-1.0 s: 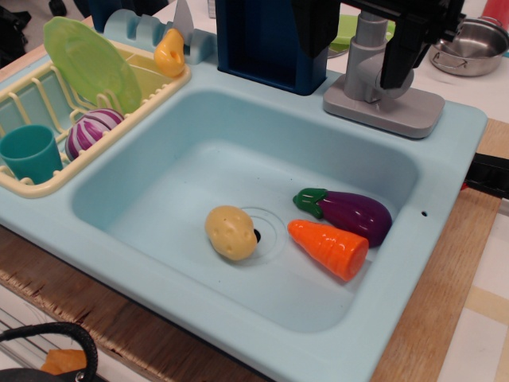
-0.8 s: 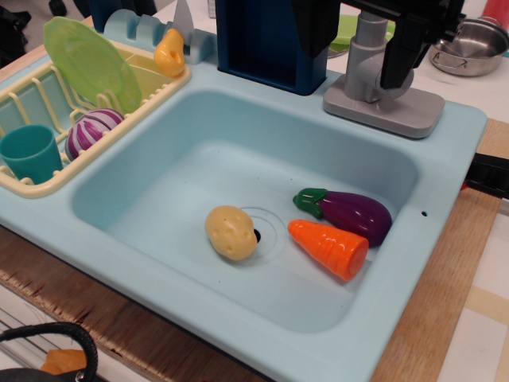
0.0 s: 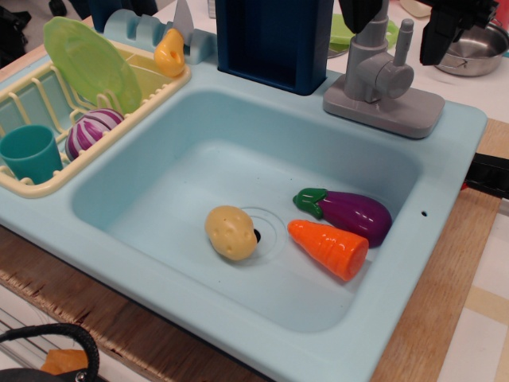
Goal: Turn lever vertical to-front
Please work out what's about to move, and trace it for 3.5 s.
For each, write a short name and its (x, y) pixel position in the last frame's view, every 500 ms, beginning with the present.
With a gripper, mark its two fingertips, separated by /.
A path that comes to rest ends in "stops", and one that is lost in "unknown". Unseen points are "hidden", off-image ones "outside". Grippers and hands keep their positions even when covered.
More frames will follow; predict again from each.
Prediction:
gray faucet lever: (397, 67) (397, 67) (396, 67) (393, 72) (390, 77) (388, 82) (387, 84) (386, 88)
black robot gripper: (356, 32)/(429, 64) (377, 38)/(442, 70) (388, 45)/(417, 60) (376, 60)/(401, 71) (364, 75)/(386, 82) (356, 85)/(377, 92) (353, 91)/(374, 97) (311, 154)/(328, 161)

